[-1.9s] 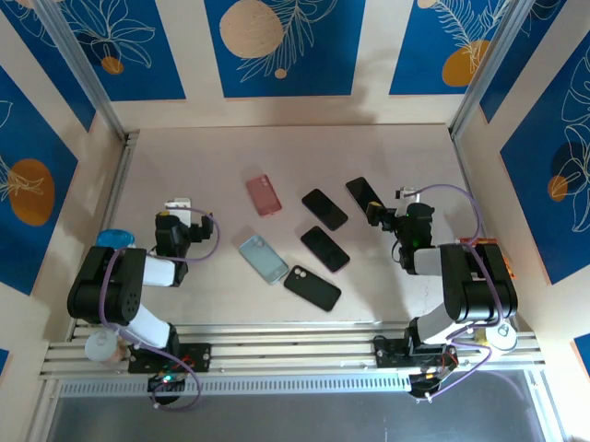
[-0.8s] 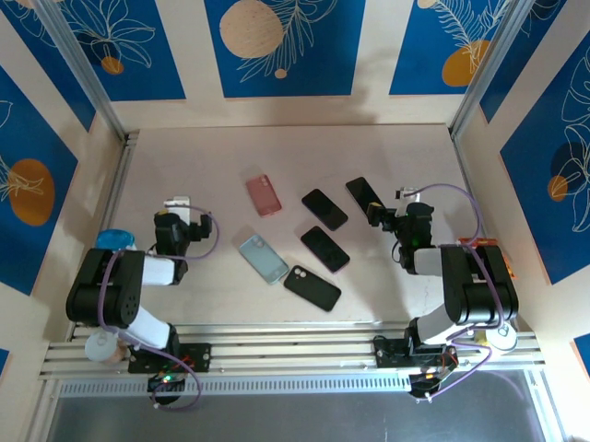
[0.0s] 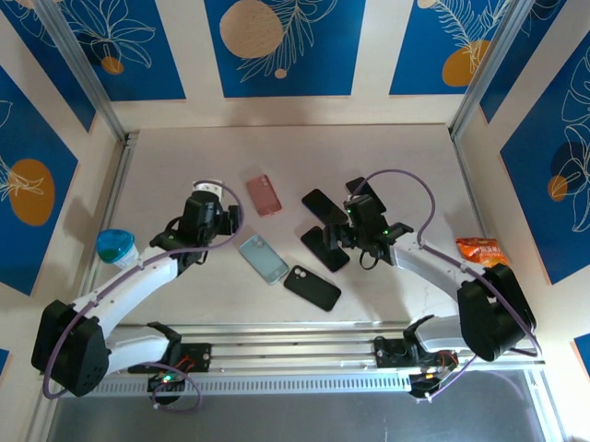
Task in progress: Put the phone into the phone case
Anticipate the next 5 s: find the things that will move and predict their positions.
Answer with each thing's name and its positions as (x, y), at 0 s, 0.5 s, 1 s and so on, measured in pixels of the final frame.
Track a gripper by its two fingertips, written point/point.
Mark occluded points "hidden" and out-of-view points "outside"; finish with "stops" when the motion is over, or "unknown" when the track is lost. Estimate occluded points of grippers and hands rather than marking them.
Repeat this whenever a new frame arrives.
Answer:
black phone with purple edge: (325, 249) (325, 249) (324, 250) (322, 250) (324, 250) (323, 248) (317, 245) (313, 244) (310, 242) (307, 241) (307, 215)
robot's left gripper: (208, 206)/(234, 207) (214, 213)/(238, 213) (215, 213)/(239, 213) (216, 216)/(240, 216) (216, 216)/(239, 216) (225, 222)/(244, 222) (263, 233)/(281, 231) (283, 231)/(298, 229) (290, 232)/(300, 229) (299, 229)/(299, 229) (295, 204)/(296, 204)
robot's right gripper: (332, 233)/(363, 230) (319, 243)/(348, 239) (309, 251)/(337, 245) (309, 257)/(339, 249) (315, 255)/(339, 248) (317, 253)/(335, 247) (309, 247)/(327, 240) (304, 250)/(322, 243) (300, 247)/(318, 241) (297, 242)/(313, 237) (316, 232)/(336, 236)

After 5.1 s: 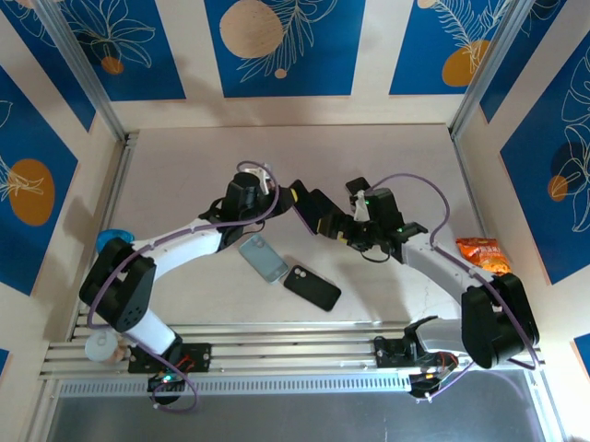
black phone with purple edge: (307, 207) (312, 192) (313, 190) (320, 194) (327, 198) (334, 202) (342, 199) (347, 204) (308, 214) (291, 206) (291, 208)
pink phone case: hidden hidden hidden hidden hidden (264, 195) (265, 197) (269, 201) (269, 201) (269, 201) (273, 205)
robot's left gripper: (294, 196)/(295, 196) (293, 183)/(294, 183) (295, 183)/(296, 182) (291, 187)/(294, 182) (263, 189)/(273, 179) (265, 192)/(276, 186) (277, 214)/(288, 210) (285, 213)/(296, 207) (247, 173)/(258, 164) (254, 177)/(265, 169) (255, 190)/(266, 183)
robot's right gripper: (319, 229)/(338, 237) (321, 200)/(331, 213) (323, 193)/(328, 203) (326, 187)/(326, 188) (336, 199)/(337, 200) (351, 199)/(351, 201) (357, 197)/(358, 198) (362, 203)/(363, 204) (319, 215)/(320, 216) (303, 200)/(303, 201) (303, 203)/(304, 204)

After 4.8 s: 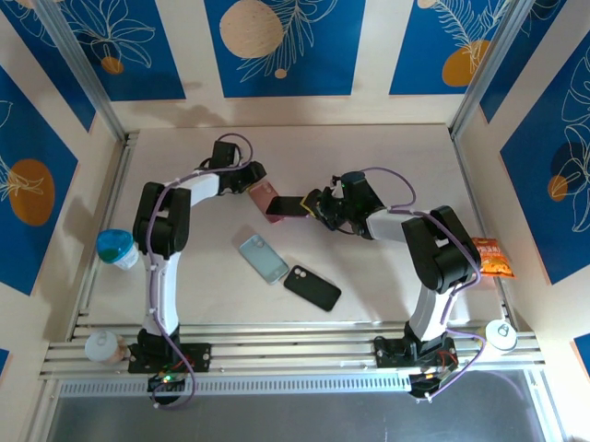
black phone with purple edge: (290, 206) (292, 212) (289, 210) (286, 208) (283, 207) (280, 206) (279, 205) (279, 205) (278, 204) (281, 208) (283, 210)
pink phone case: (269, 201) (279, 211) stops
robot's left gripper: (255, 183)/(265, 175) (258, 204)/(268, 196) (260, 196)/(269, 187) (259, 197)/(268, 188) (259, 201)/(268, 193) (257, 205)/(266, 197) (257, 209)/(266, 201) (259, 210)/(268, 202) (258, 210)/(267, 202) (261, 209)/(270, 200) (263, 207)/(272, 199)
robot's right gripper: (303, 202)/(303, 203) (305, 207)/(305, 208) (303, 199)/(303, 200) (298, 204)/(298, 205) (294, 204)/(295, 205) (291, 203)/(292, 204) (293, 203)/(294, 204) (292, 202)/(293, 203) (292, 202)/(293, 203) (293, 209)/(299, 214) (289, 199)/(303, 209)

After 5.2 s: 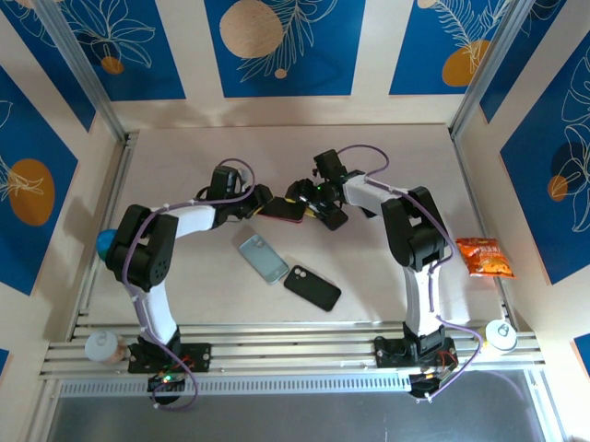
robot's right gripper: (288, 200)/(304, 210) (290, 203)/(307, 214) (297, 201)/(302, 205) (296, 215)/(296, 215) (299, 219)/(299, 219) (299, 220)/(299, 220) (299, 223)/(299, 223) (297, 223)/(297, 223) (303, 212)/(303, 212) (295, 222)/(295, 222) (296, 224)/(296, 224)

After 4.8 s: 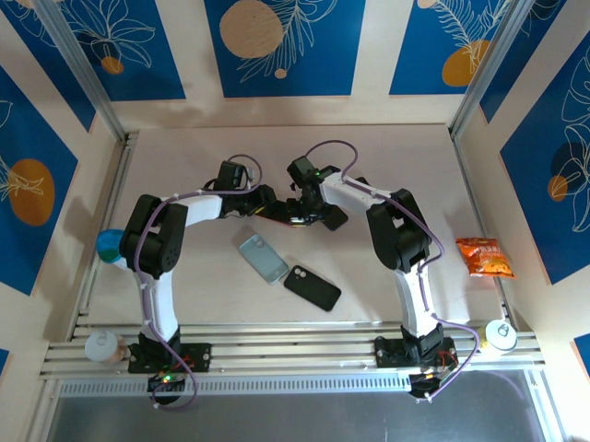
robot's left gripper: (264, 205)/(274, 199) (264, 205)/(274, 199) (264, 205)/(274, 199) (264, 205)/(273, 199) (263, 205)/(273, 199) (262, 205)/(272, 199) (262, 205)/(272, 199) (262, 205)/(272, 199) (262, 205)/(272, 199) (262, 204)/(272, 198) (271, 182)/(281, 175)
robot's right gripper: (296, 224)/(296, 224) (295, 226)/(295, 226) (296, 229)/(296, 229) (296, 230)/(296, 230) (304, 214)/(304, 214) (301, 207)/(301, 207) (300, 213)/(300, 213) (299, 216)/(299, 216) (300, 218)/(300, 218) (299, 221)/(299, 221) (288, 223)/(288, 223)

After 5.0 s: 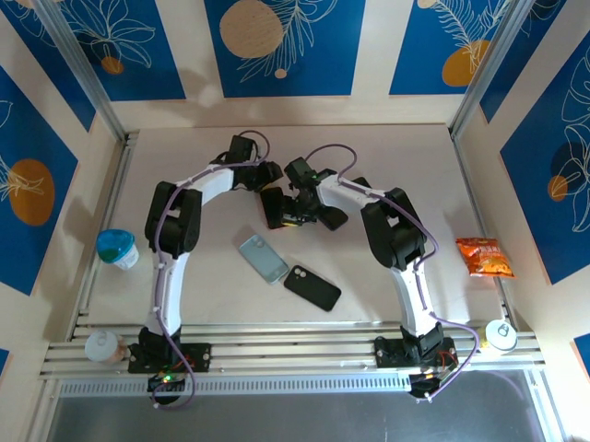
black phone with purple edge: (275, 208) (275, 208) (275, 208) (273, 196) (269, 185) stops
pink phone case: (275, 209) (275, 209) (275, 209) (273, 197) (269, 185) stops
robot's left gripper: (271, 183)/(281, 177) (261, 172)/(270, 165) (246, 198)/(256, 191) (238, 201)/(248, 192) (230, 203)/(241, 194) (228, 214)/(239, 207) (240, 235)/(252, 229) stops
robot's right gripper: (288, 223)/(288, 223) (285, 222)/(285, 222) (280, 238)/(280, 238) (273, 222)/(273, 222) (266, 206)/(266, 206) (280, 216)/(288, 218) (309, 208)/(332, 207) (320, 200)/(345, 202) (307, 220)/(333, 219) (306, 219)/(334, 215) (308, 218)/(331, 214)

